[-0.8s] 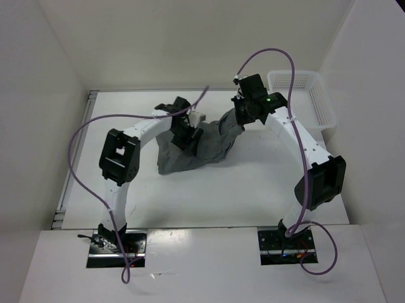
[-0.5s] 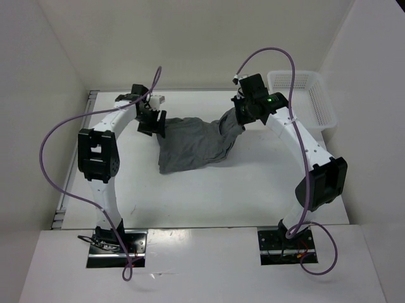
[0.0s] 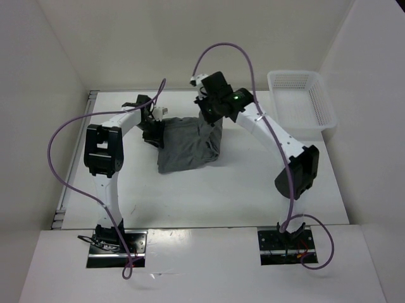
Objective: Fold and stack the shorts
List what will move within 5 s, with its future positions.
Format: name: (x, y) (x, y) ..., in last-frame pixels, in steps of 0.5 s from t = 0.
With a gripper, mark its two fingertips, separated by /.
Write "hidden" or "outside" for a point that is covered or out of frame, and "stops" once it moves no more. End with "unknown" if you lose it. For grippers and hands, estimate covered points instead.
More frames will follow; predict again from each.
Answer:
grey shorts: (188, 143) (180, 147) (180, 146) (180, 145) (180, 145) (179, 145) (179, 145) (176, 151) stops
robot's left gripper: (159, 147)/(164, 147) (162, 147)/(165, 147) (138, 140)/(149, 139) (159, 139)/(171, 142) (163, 149)/(171, 151) (169, 148)/(169, 148) (167, 142)/(167, 142) (155, 170)/(155, 170) (147, 168)/(155, 167) (143, 136)/(155, 136) (145, 144)/(150, 144)
robot's right gripper: (206, 118)/(206, 118) (170, 144)/(171, 143) (144, 151)/(155, 141) (197, 158)/(213, 153) (196, 161)/(211, 157) (193, 163)/(208, 159) (201, 161)/(203, 160) (202, 161)/(202, 161) (208, 166)/(215, 165) (198, 145)/(200, 145) (197, 159)/(197, 159)

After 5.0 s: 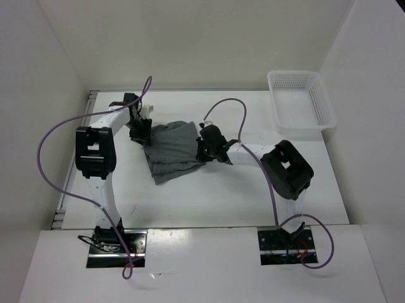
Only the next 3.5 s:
grey shorts: (173, 151) (180, 147) stops
robot's left gripper: (144, 144)/(150, 145) (156, 131)/(165, 132) (151, 127)/(162, 129) (154, 151)/(164, 154) (152, 143)/(164, 146) (94, 107)/(115, 107) (77, 122)/(100, 119) (76, 121)/(99, 117)
robot's right gripper: (197, 158)/(197, 158) (203, 161)/(203, 161) (206, 130)/(206, 130) (206, 133)/(206, 133) (205, 116)/(219, 117) (261, 105)/(282, 112) (274, 115)/(294, 123) (273, 117)/(293, 125)

